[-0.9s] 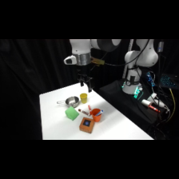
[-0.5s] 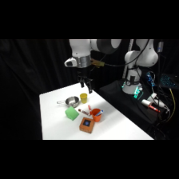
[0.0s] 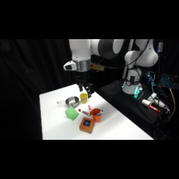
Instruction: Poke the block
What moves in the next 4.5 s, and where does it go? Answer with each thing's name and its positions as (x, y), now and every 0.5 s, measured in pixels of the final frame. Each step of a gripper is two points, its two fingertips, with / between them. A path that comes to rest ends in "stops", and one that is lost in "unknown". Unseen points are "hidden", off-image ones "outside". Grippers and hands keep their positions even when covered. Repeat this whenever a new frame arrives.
gripper: (81, 91)/(89, 97) (81, 99)/(85, 103) (81, 106)/(81, 106) (84, 112)/(84, 112) (86, 118)/(86, 118) (88, 123)/(88, 123) (88, 124)/(88, 124) (88, 122)/(88, 122) (88, 113)/(88, 113) (87, 107)/(87, 108)

